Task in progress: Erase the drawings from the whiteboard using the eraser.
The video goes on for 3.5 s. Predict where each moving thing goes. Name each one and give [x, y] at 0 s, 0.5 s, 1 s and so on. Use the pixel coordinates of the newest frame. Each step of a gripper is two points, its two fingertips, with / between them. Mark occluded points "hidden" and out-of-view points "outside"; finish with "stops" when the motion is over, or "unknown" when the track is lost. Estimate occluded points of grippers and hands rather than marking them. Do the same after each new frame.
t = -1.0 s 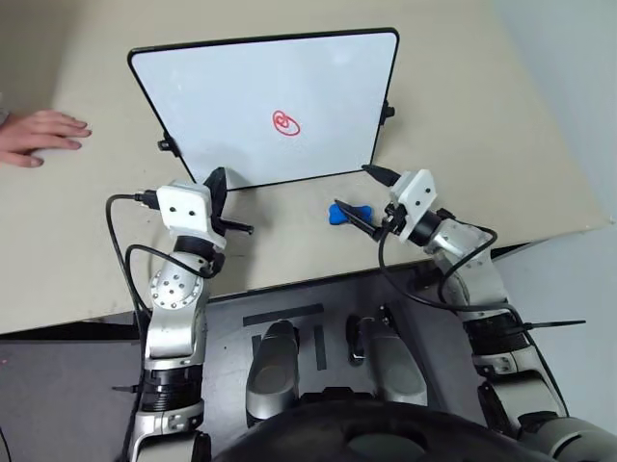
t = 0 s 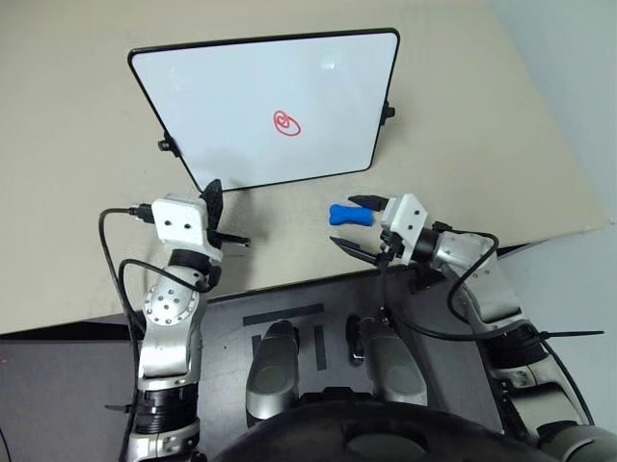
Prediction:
blue bone-shaped eraser: [351, 215] [352, 211] [351, 209] [317, 161] [297, 142] [291, 82] [280, 152] [333, 199]
left gripper: [219, 179]/[205, 198] [220, 180]/[208, 199] [225, 172]/[214, 190] [231, 167]/[223, 179] [228, 164]/[222, 175] [228, 164]/[222, 175] [230, 164]/[224, 175] [234, 167]/[226, 178]
right gripper: [348, 198]/[330, 237] [350, 203]/[335, 242] [350, 208]/[342, 219] [315, 163]/[313, 169] [297, 142]/[294, 149] [290, 86]/[287, 93] [280, 154]/[278, 161] [334, 191]/[330, 213]

